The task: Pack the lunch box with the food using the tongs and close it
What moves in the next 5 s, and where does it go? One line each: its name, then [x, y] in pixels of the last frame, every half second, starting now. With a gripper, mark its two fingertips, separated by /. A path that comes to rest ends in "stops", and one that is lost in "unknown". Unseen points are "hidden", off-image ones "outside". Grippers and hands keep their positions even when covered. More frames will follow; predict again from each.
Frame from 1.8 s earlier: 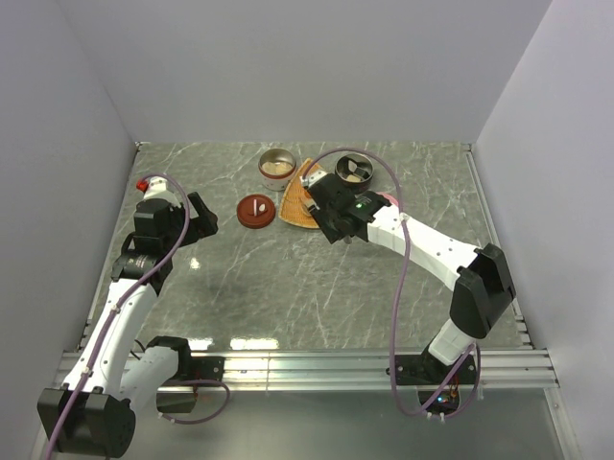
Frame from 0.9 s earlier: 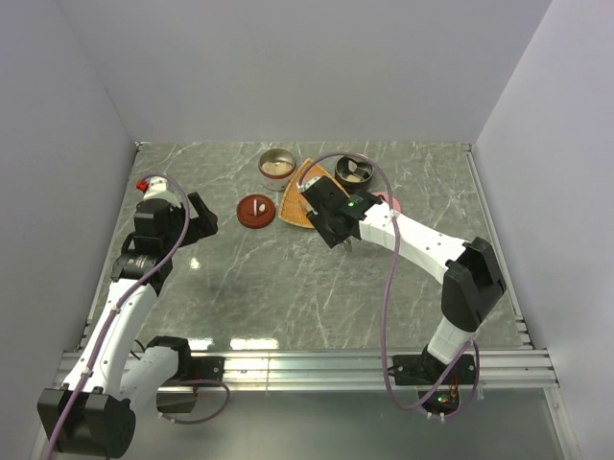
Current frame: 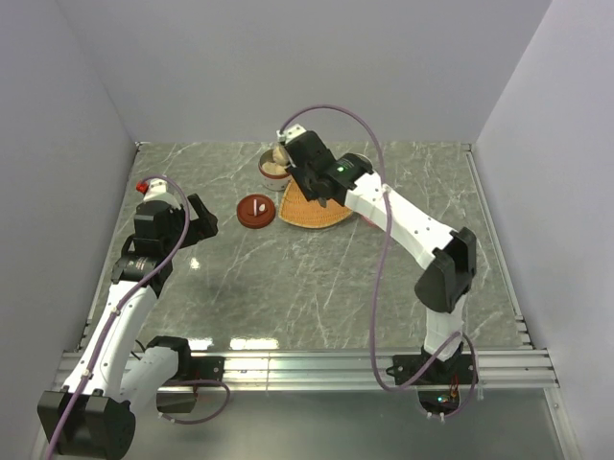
metal tongs: [301, 175] [301, 174] [299, 172] [299, 163] [313, 178] [327, 200] [326, 200] [327, 198] [348, 177] [363, 168] [366, 183]
beige round bun: [281, 155] [282, 156] [280, 158] [274, 163] stops
orange fried food piece: hidden hidden [314, 191] [314, 191] [314, 191] [314, 191] [314, 191] [313, 186] [338, 164] [356, 154] [355, 169]
robot's right gripper: [310, 189]/[315, 185] [308, 185]/[313, 182] [305, 186]/[316, 181] [303, 170]/[315, 165] [316, 193]/[328, 188] [330, 214]/[342, 208] [329, 216]/[340, 209] [332, 213]/[339, 208] [346, 182]/[354, 178] [369, 178]/[377, 176] [369, 193]/[377, 191]

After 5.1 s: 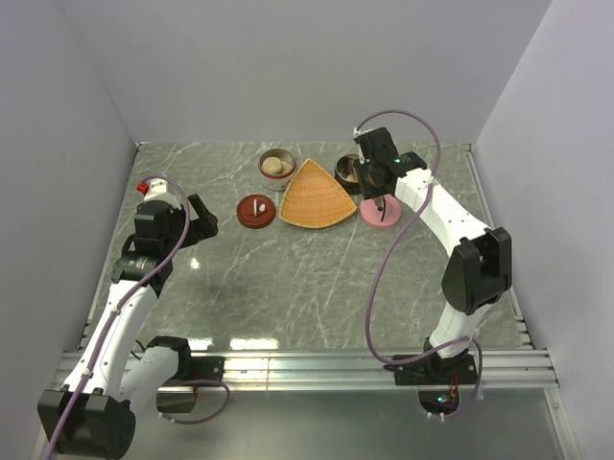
metal tongs: [366, 186] [366, 184] [368, 169] [412, 173] [423, 209] [419, 218] [420, 203] stops
robot's right gripper: [369, 194]/[377, 191] [367, 193]/[377, 190] [369, 179]/[380, 177] [413, 186]/[425, 184] [422, 229]/[434, 227] [417, 235]/[431, 233] [418, 220]/[432, 218] [418, 211]/[434, 210] [418, 212]/[436, 213] [390, 195]/[404, 195] [381, 203]/[391, 203]

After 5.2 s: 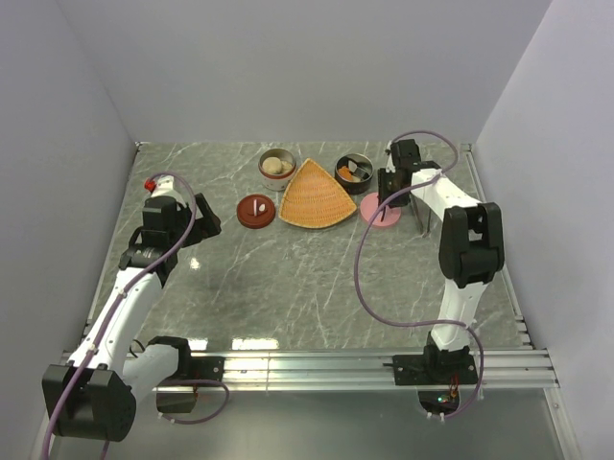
pink round lid: [380, 209] [380, 198] [381, 158] [367, 149] [354, 166] stops
robot's left gripper: [188, 230]/[219, 220] [188, 231]/[219, 220] [188, 229]/[219, 219] [188, 230]/[219, 219] [188, 226]/[219, 216] [188, 226]/[219, 216] [188, 227]/[219, 216] [188, 226]/[219, 216] [188, 225]/[219, 215] [211, 208]/[241, 202] [235, 208]/[263, 205]
robot's right gripper: [379, 206]/[388, 206] [383, 212]/[383, 212] [388, 189]/[388, 189] [370, 149]/[370, 149] [355, 169]/[355, 169] [355, 170]/[355, 170] [354, 168]/[356, 168] [350, 171]/[359, 172] [358, 153]/[371, 154] [382, 142]/[396, 143] [387, 163]/[401, 164]

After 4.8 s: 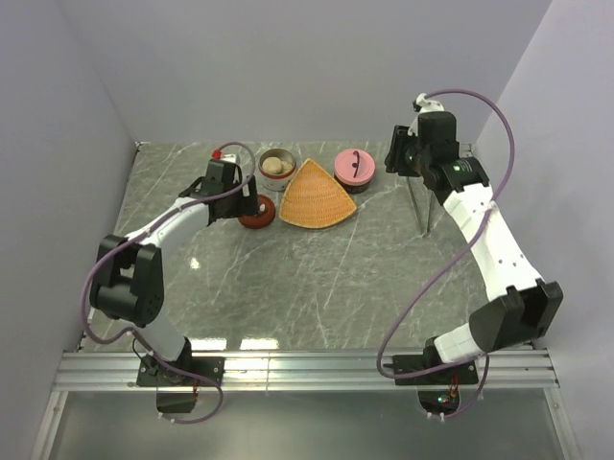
dark red round lid: [256, 211] [256, 211] [259, 210] [260, 209] [246, 204] [257, 160] [270, 160] [276, 161] stops
robot's left gripper: [229, 213]/[257, 209] [243, 205]/[265, 203] [247, 210]/[259, 209] [256, 206]/[256, 206] [242, 204]/[242, 204] [255, 150]/[255, 150] [268, 161]/[268, 161] [276, 158]/[276, 158] stops
robot's right gripper: [387, 160]/[401, 162] [384, 165]/[398, 167] [383, 166]/[396, 168] [382, 166]/[394, 168] [380, 167]/[392, 168] [382, 176]/[394, 177] [384, 177]/[397, 179] [378, 170]/[389, 172] stops

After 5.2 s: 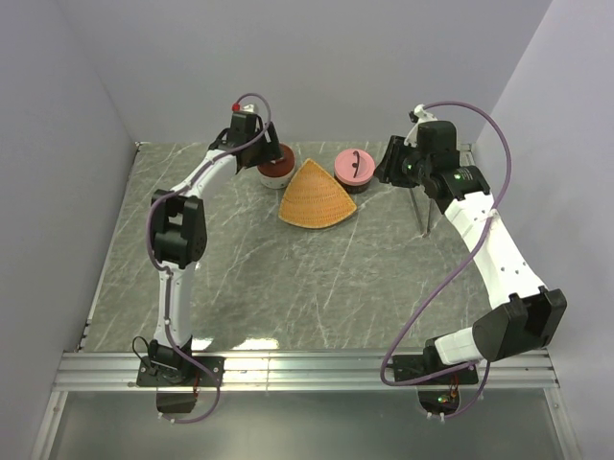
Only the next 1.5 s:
robot's left gripper: [262, 162]/[283, 155] [251, 149]/[278, 140] [179, 174]/[210, 159] [167, 191]/[198, 176]
robot's right gripper: [375, 172]/[387, 174] [374, 172]/[385, 174] [397, 181]/[409, 184] [411, 177]/[424, 179]

